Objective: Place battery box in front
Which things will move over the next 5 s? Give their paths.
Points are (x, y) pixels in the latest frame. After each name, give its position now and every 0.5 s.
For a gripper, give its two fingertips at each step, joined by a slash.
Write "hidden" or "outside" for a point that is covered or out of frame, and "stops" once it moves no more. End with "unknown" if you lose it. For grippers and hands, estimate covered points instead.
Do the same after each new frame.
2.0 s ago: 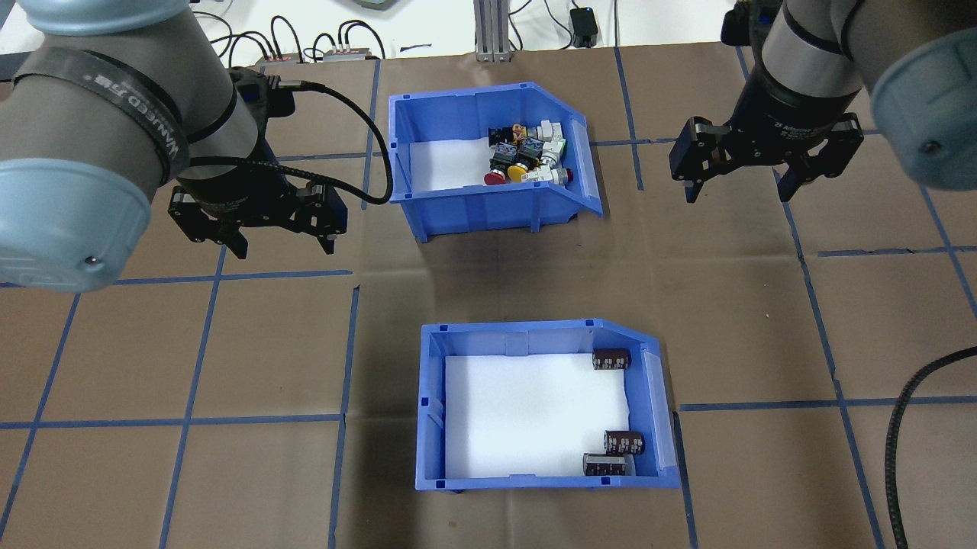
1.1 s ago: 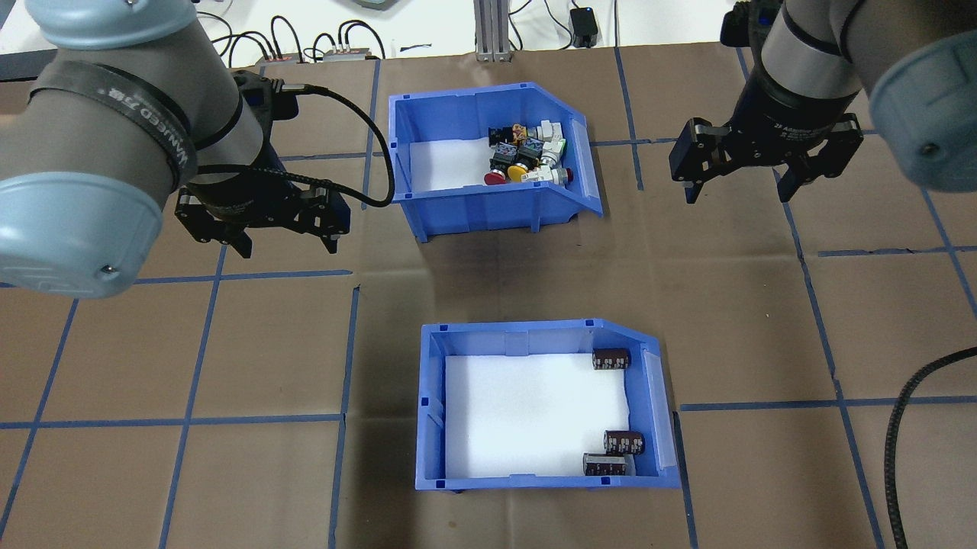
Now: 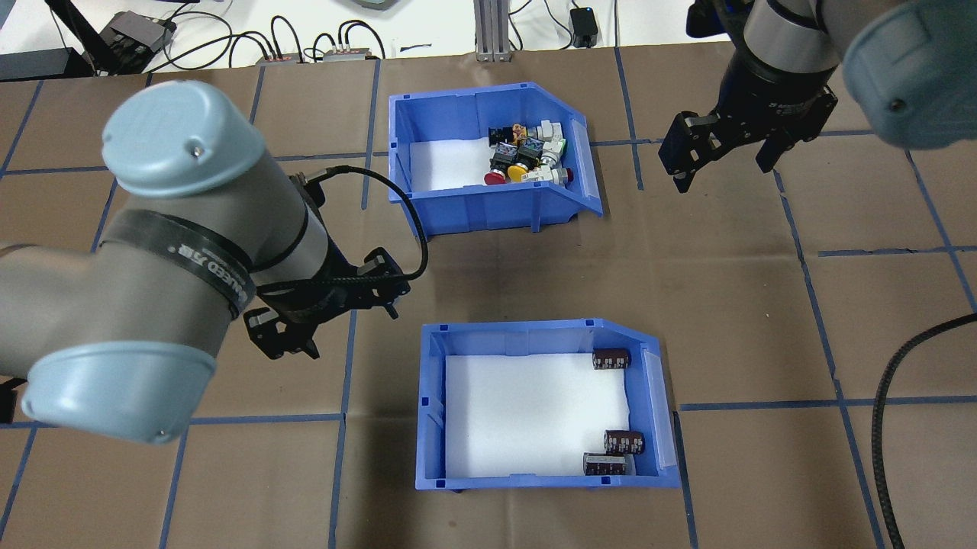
blue bin with black batteries: (545, 406) (545, 406) (545, 406) (545, 406) (545, 406) (545, 404) (542, 392) (529, 382) (512, 356) (492, 329) (445, 274)
blue bin with colourful push buttons: (493, 162) (493, 162) (493, 162) (493, 162) (493, 162) (493, 162) (492, 160) (489, 156) (522, 113) (624, 74) (726, 91)
robot's left gripper: (317, 348)/(389, 312) (401, 449)/(443, 375) (475, 524)/(476, 438) (510, 533)/(501, 449) (522, 527)/(514, 449) (521, 497)/(518, 465) (529, 461)/(529, 461) (529, 457)/(529, 457) (513, 433)/(513, 433) (489, 406)/(489, 406) (439, 345)/(439, 345)
robot's right gripper: (680, 186)/(757, 168) (620, 156)/(676, 118) (537, 146)/(565, 95) (485, 175)/(494, 121) (465, 202)/(469, 153) (469, 217)/(470, 170) (471, 210)/(471, 191) (470, 191)/(470, 191) (498, 154)/(498, 154) (606, 109)/(606, 109) (725, 123)/(725, 123)

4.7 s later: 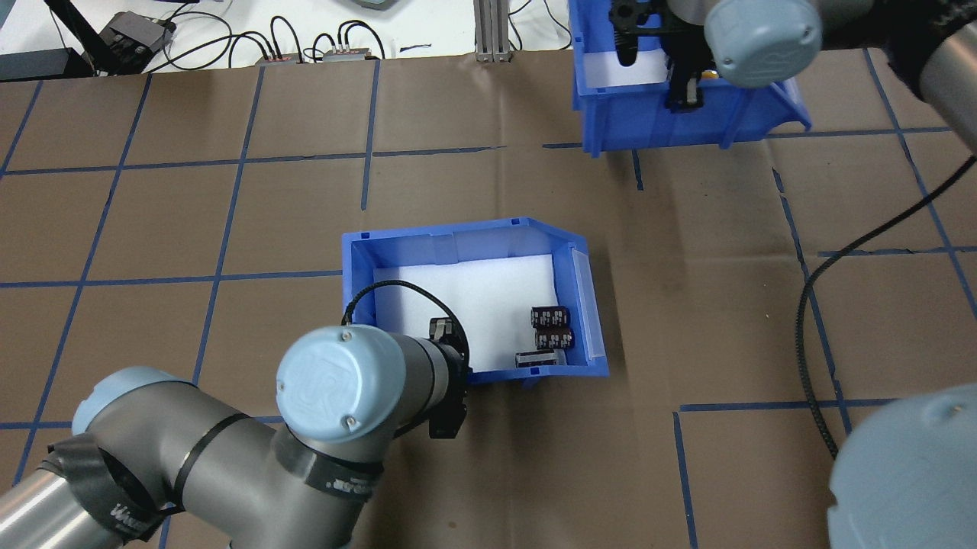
blue bin with black batteries: (472, 305) (420, 243) (451, 203) (490, 172) (518, 161) (514, 164) (510, 172) stops
blue bin with colourful push buttons: (687, 67) (764, 115) (787, 162) (799, 197) (798, 203) (796, 218) (788, 251) (774, 286) (727, 312) (677, 328) (628, 336)
robot's left gripper: (466, 378)/(466, 378) (410, 308)/(410, 308) (430, 250)/(430, 250) (481, 219)/(481, 219) (505, 206)/(505, 206) (503, 222)/(501, 186) (496, 242)/(502, 188) (459, 232)/(485, 178) (361, 217)/(419, 176) (283, 171)/(359, 160) (244, 184)/(324, 193)
robot's right gripper: (670, 106)/(670, 106) (763, 154)/(763, 154) (806, 224)/(806, 224) (817, 251)/(817, 251) (816, 257)/(816, 257) (814, 267)/(814, 267) (805, 308)/(805, 308) (784, 353)/(784, 353) (729, 378)/(729, 378) (674, 399)/(674, 399) (616, 403)/(616, 403)

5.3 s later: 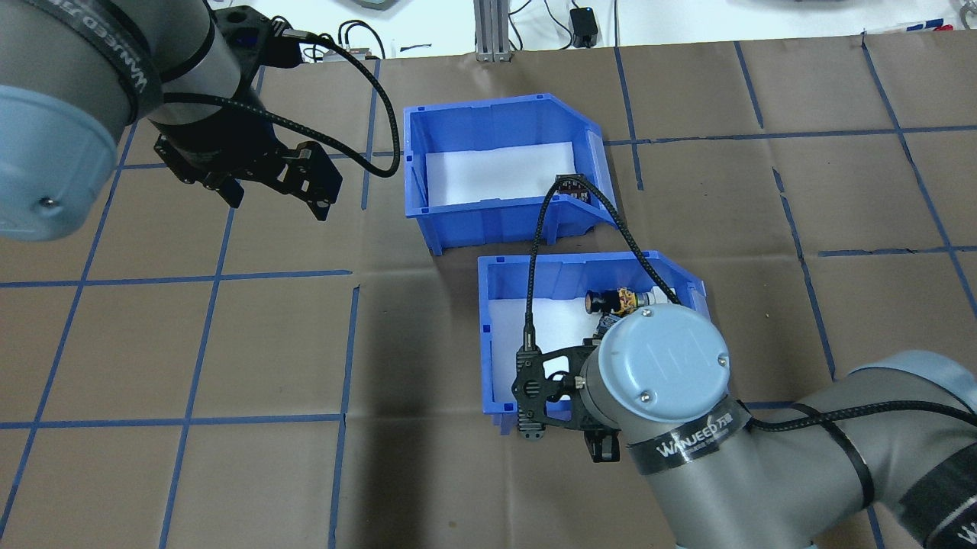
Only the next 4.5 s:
blue bin with colourful push buttons: (598, 339) (566, 344) (558, 351) stops
robot's left gripper: (242, 201)/(321, 212) (232, 246)/(312, 259) (210, 250)/(290, 263) (216, 251)/(294, 262) stops
robot's right gripper: (587, 408)/(587, 408) (549, 415)/(549, 415) (544, 452)/(543, 387) (558, 448)/(555, 375) (583, 430)/(583, 352) (644, 337)/(670, 265) (682, 220)/(753, 187) (690, 148)/(772, 143) (685, 176)/(767, 179) (686, 176)/(768, 179)

